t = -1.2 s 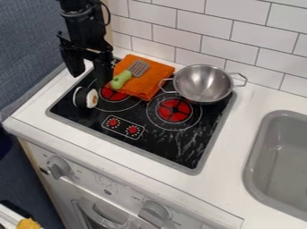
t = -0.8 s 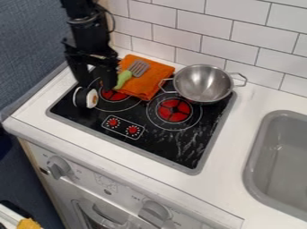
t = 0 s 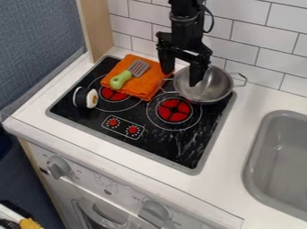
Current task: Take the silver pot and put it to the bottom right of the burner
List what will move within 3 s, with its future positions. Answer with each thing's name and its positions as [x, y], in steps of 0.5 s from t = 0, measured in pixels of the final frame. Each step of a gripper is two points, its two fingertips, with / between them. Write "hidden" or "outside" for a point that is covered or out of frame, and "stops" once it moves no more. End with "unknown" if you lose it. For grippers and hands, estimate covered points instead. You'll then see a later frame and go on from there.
silver pot: [203, 84] [204, 85] [204, 86] [204, 87] [194, 101] [183, 118] [171, 136]
black robot gripper: [167, 73]/[193, 86] [170, 73]/[190, 83] [173, 74]/[187, 81] [176, 74]/[183, 78] [167, 87]/[173, 91] [155, 104]/[160, 108] [143, 121]/[147, 124]

